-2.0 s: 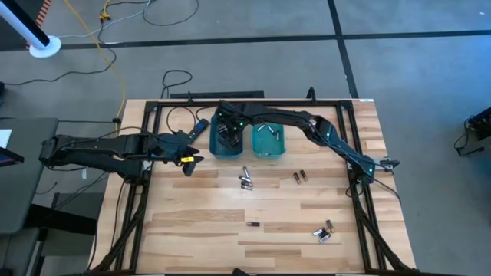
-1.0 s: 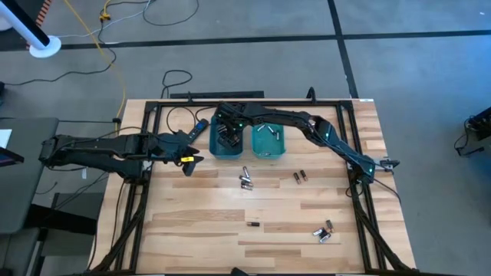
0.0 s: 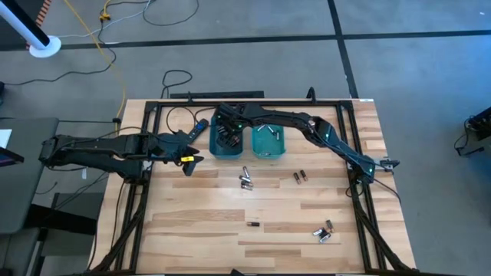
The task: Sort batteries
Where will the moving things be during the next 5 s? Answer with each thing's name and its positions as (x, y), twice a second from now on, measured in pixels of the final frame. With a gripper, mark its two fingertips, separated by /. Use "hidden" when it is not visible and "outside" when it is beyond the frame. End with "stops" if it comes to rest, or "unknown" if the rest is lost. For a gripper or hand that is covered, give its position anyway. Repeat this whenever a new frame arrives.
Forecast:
robot's right gripper: (221, 140)/(229, 129) (229, 137)/(236, 125) (249, 110)/(257, 98) (288, 111)/(299, 103) (305, 119)/(319, 117) (303, 125)/(316, 122) (305, 126)/(318, 123) stops

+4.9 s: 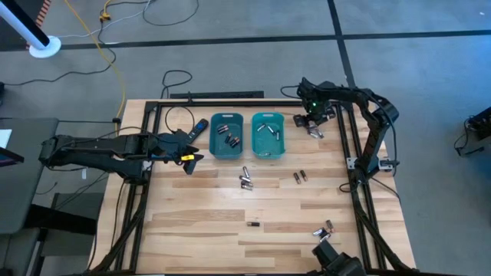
silver battery: (311, 130) (306, 119) (295, 117) (274, 126) (260, 134) stops
robot's right gripper: (306, 129)/(317, 126) (307, 122)/(317, 120) (284, 118)/(292, 112) (264, 134)/(271, 126) (266, 144)/(272, 135) (264, 144)/(270, 136) (263, 143)/(269, 135) (262, 144)/(270, 134) (261, 141)/(269, 130) (273, 115)/(284, 106) (301, 117)/(314, 112)

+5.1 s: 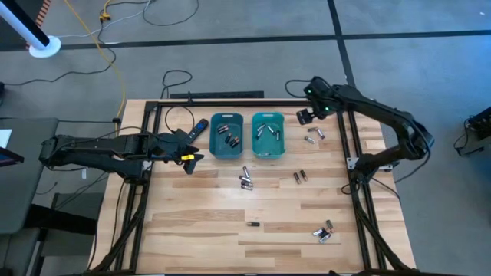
robot's right gripper: (304, 118)/(318, 113) (305, 117)/(319, 112) (301, 112)/(315, 109) (302, 123)/(316, 119) (306, 119)/(319, 117) (304, 130)/(317, 126) (308, 133)/(321, 129) (308, 134)/(320, 131) (309, 134)/(319, 131) (307, 131)/(317, 129) (295, 122)/(304, 117)

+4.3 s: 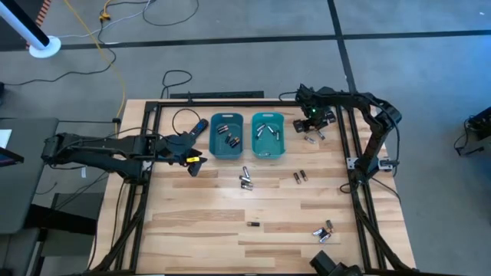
black and copper battery: (311, 130) hidden hidden hidden hidden (222, 136) stops
robot's right gripper: (307, 134)/(317, 131) (306, 125)/(315, 122) (267, 124)/(274, 118) (232, 130)/(237, 121) (232, 141)/(236, 132) (233, 142)/(237, 133) (232, 141)/(237, 129) (243, 122)/(250, 110) (278, 125)/(288, 117) (310, 136)/(323, 133) (315, 136)/(327, 135)

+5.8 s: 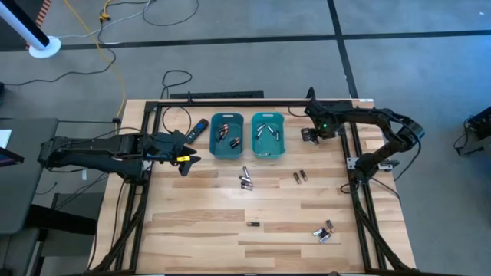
silver battery: (316, 140) (316, 140) (313, 129) (288, 122) (266, 129) (265, 136) hidden hidden (274, 138) stops
robot's right gripper: (314, 140)/(324, 139) (316, 141)/(319, 141) (315, 133)/(317, 132) (285, 114)/(287, 114) (268, 131)/(270, 130) (269, 141)/(271, 139) (266, 141)/(270, 138) (273, 124)/(277, 120) (304, 129)/(309, 127) (309, 140)/(314, 137) (309, 143)/(313, 140)

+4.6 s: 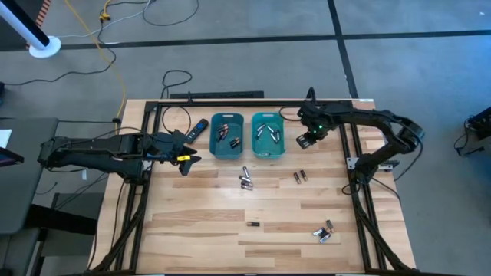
silver battery: (309, 140) (308, 138) (307, 136) (290, 129) (264, 140) stops
robot's left gripper: (198, 152)/(202, 158) (198, 152)/(202, 158) (198, 152)/(202, 157) (197, 149)/(201, 155) (197, 149)/(201, 155) (197, 149)/(201, 156) (197, 149)/(201, 156) (199, 147)/(202, 156) (199, 143)/(203, 150) (222, 152)/(227, 156) (250, 168)/(256, 169)
robot's right gripper: (309, 141)/(314, 138) (309, 145)/(313, 142) (311, 137)/(311, 137) (288, 118)/(289, 118) (272, 139)/(273, 138) (264, 143)/(268, 140) (263, 140)/(269, 134) (275, 125)/(281, 121) (304, 144)/(311, 142) (316, 161)/(322, 157) (313, 170)/(317, 164)

